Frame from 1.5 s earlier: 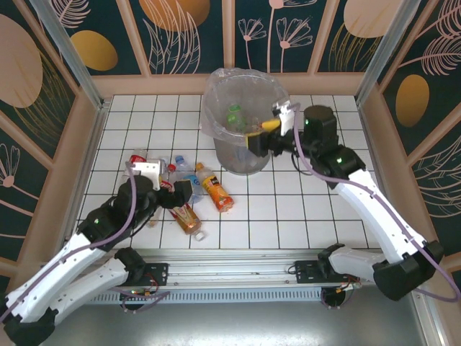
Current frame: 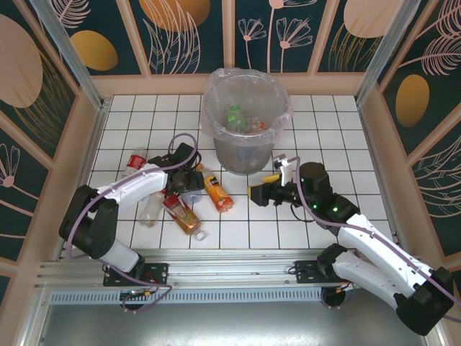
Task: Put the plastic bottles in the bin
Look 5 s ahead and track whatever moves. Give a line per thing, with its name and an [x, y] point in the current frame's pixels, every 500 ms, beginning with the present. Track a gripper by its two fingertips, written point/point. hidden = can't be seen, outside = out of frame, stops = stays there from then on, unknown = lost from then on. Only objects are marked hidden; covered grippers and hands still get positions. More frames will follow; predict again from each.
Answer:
clear water bottle with blue cap: [188, 181] [182, 157] [177, 134] [183, 113] [208, 95] [232, 90] [257, 117] [263, 124] stops
robot's left gripper: [177, 188]/[198, 184] [182, 186]/[198, 183] [174, 163]/[191, 160] [168, 121]/[188, 118] [193, 101]/[212, 99] [224, 104]/[241, 102] [227, 105]/[247, 101] [218, 104]/[241, 101] [183, 138]/[208, 147] [176, 173]/[198, 182] [169, 173]/[192, 179]
robot's right gripper: [248, 188]/[262, 181] [249, 189]/[263, 181] [256, 190]/[272, 177] [267, 191]/[282, 175] [271, 188]/[287, 175] [271, 188]/[287, 175] [272, 186]/[288, 175] [273, 184]/[291, 174] [269, 185]/[285, 178] [244, 200]/[262, 193] [220, 201]/[239, 194]

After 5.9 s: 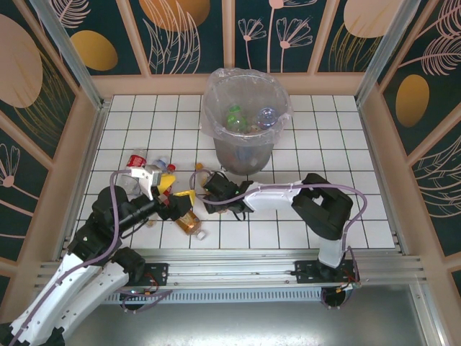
orange juice bottle: [215, 188] [214, 188] [209, 172] [213, 140] [228, 113] [236, 106] [233, 120] stops
robot's left gripper: [176, 178]/[194, 191] [177, 179]/[193, 195] [175, 179]/[190, 198] [175, 178]/[190, 197] [175, 178]/[191, 197] [175, 177]/[191, 195] [170, 175]/[189, 189] [157, 169]/[184, 172] [144, 165]/[172, 164] [141, 166]/[164, 166] [144, 168]/[165, 170]
robot's right gripper: [211, 202]/[229, 194] [212, 199]/[226, 192] [209, 188]/[223, 180] [214, 157]/[229, 149] [233, 118]/[250, 111] [238, 116]/[257, 108] [238, 120]/[260, 111] [240, 162]/[259, 148] [239, 197]/[254, 185] [241, 197]/[256, 185] [244, 197]/[259, 186]

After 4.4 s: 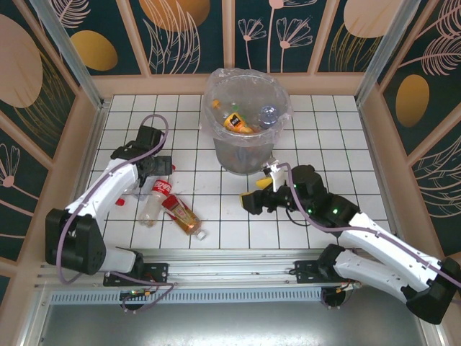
clear bottle with white cap: [152, 179] [151, 179] [148, 178] [149, 175] [152, 171] [154, 167] [157, 156] [167, 148] [177, 158] [182, 166] [189, 164]
cola bottle with red cap: [158, 196] [157, 196] [155, 194] [156, 192] [160, 190] [164, 190] stops
robot's left gripper: [140, 166]/[164, 166] [144, 168]/[165, 169] [145, 168]/[163, 169] [147, 165]/[164, 166] [148, 161]/[165, 161] [152, 159]/[167, 158] [153, 147]/[166, 146] [159, 125]/[172, 121] [171, 148]/[178, 142] [179, 157]/[183, 150] [179, 157]/[183, 148]
robot's right gripper: [241, 196]/[256, 184] [243, 197]/[259, 185] [244, 198]/[260, 187] [245, 198]/[260, 188] [245, 198]/[261, 188] [245, 198]/[261, 188] [244, 198]/[260, 188] [235, 192]/[248, 182] [206, 184]/[219, 177] [180, 183]/[192, 176] [181, 183]/[189, 179]

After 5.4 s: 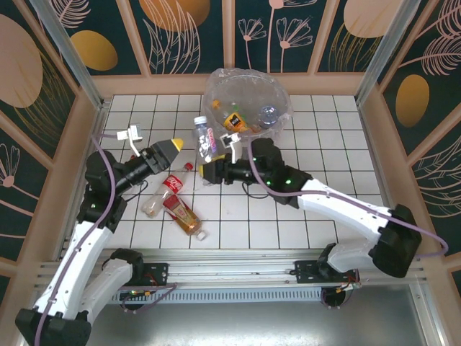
clear bottle with white cap: [207, 150] [239, 121] [246, 97] [246, 97] hidden [247, 118] stops
cola bottle with red cap: [167, 190] [167, 190] [167, 190] [167, 190] [167, 190] [167, 190] [167, 190] [167, 190] [165, 181] [163, 162] [166, 131]
robot's left gripper: [174, 145]/[181, 141] [174, 162]/[186, 173] [175, 171]/[189, 182] [173, 171]/[188, 181] [170, 172]/[187, 178] [158, 174]/[180, 170] [156, 179]/[180, 176] [158, 186]/[181, 184] [161, 179]/[176, 179] [155, 159]/[170, 159] [158, 128]/[173, 127]
robot's right gripper: [199, 168]/[207, 164] [236, 135]/[248, 131] [237, 116]/[251, 110] [243, 114]/[261, 107] [245, 112]/[266, 104] [250, 156]/[266, 146] [248, 190]/[260, 179] [247, 190]/[259, 181] [247, 192]/[259, 182] [251, 189]/[263, 180] [254, 179]/[267, 171]

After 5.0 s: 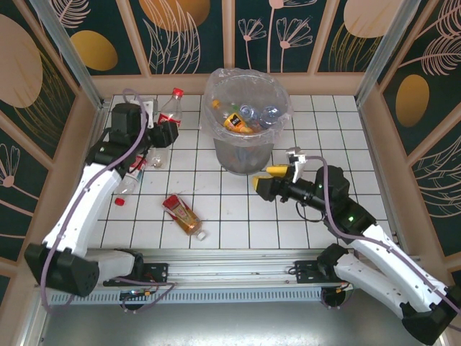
cola bottle with red cap: [166, 129] [181, 140] [196, 152] [211, 163] [232, 135] [246, 94] [233, 86] [229, 92] [225, 98] [224, 105] [224, 105]
robot's left gripper: [159, 129]/[173, 128] [183, 149]/[193, 151] [203, 160]/[210, 163] [207, 160]/[215, 165] [199, 165]/[211, 180] [196, 178]/[207, 193] [194, 177]/[206, 192] [194, 176]/[206, 192] [194, 176]/[207, 190] [193, 176]/[206, 190] [178, 182]/[198, 183]
robot's right gripper: [253, 178]/[267, 170] [231, 164]/[243, 155] [199, 153]/[212, 143] [199, 148]/[208, 143] [221, 120]/[233, 114] [235, 77]/[251, 72] [214, 72]/[230, 64] [209, 72]/[225, 63] [207, 83]/[224, 70] [204, 93]/[226, 75] [219, 106]/[242, 90]

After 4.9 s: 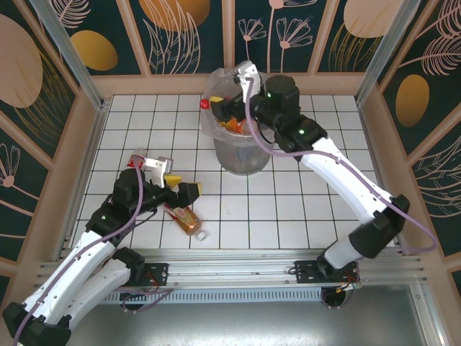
tea bottle with red and gold label: [184, 216] [184, 216] [184, 216] [184, 216] [190, 207] [198, 193] [203, 184] [204, 182] [211, 174] [226, 158] [250, 122]
robot's left gripper: [182, 178]/[200, 184] [169, 200]/[190, 191] [160, 209]/[183, 199] [165, 213]/[188, 204] [175, 205]/[191, 198] [189, 180]/[201, 175] [197, 172]/[206, 169] [197, 171]/[206, 167] [195, 170]/[207, 164] [182, 154]/[196, 156] [184, 165]/[201, 179]
robot's right gripper: [213, 98]/[236, 81] [230, 159]/[250, 144] [247, 171]/[267, 159] [248, 173]/[268, 162] [249, 177]/[269, 167] [237, 185]/[255, 176] [215, 189]/[231, 182] [199, 185]/[213, 180] [200, 184]/[211, 180] [218, 168]/[229, 164] [247, 126]/[262, 121]

